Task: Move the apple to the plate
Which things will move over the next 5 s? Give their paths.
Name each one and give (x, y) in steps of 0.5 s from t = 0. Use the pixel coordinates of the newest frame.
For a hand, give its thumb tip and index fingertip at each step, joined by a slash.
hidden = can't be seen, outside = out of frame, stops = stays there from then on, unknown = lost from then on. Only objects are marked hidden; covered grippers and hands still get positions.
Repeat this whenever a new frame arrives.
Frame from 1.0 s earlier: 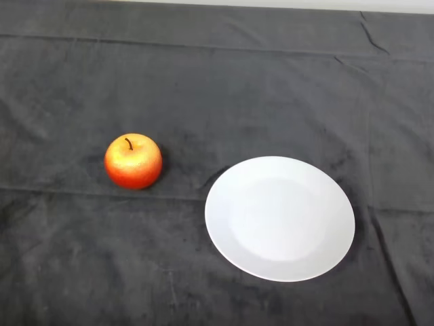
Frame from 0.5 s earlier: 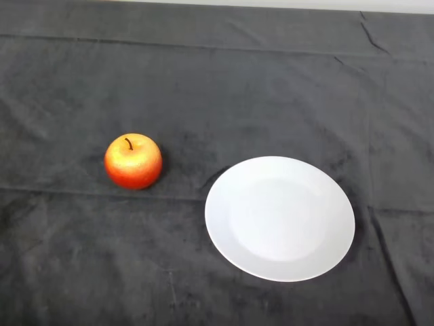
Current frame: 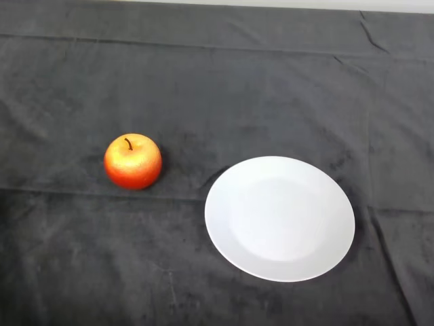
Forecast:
red and yellow apple: (133, 161) (133, 161) (133, 161) (133, 161) (133, 161) (136, 162) (171, 175) (170, 173) (167, 156) (189, 134) (238, 131)
black robot hand: outside (50, 183)/(0, 126) (89, 193)/(0, 119) (131, 200)/(43, 114) (155, 211)/(79, 113) (173, 215)/(111, 110) (182, 209)/(174, 143) (181, 206)/(172, 141) (178, 192)/(170, 124) (199, 170)/(192, 101) (241, 167)/(248, 96)

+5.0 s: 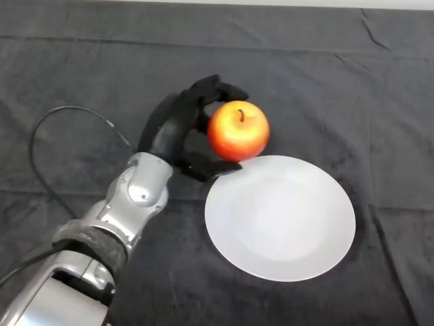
red and yellow apple: (238, 131) (273, 166) (284, 185) (288, 179) (277, 178) stops
black robot hand: (241, 167)/(248, 96) (265, 200)/(291, 135) (269, 217)/(308, 158) (269, 211)/(311, 114) (264, 212)/(306, 103) (224, 200)/(261, 75) (193, 179)/(216, 40) (144, 183)/(128, 41) (99, 183)/(35, 50) (60, 176)/(0, 61) outside

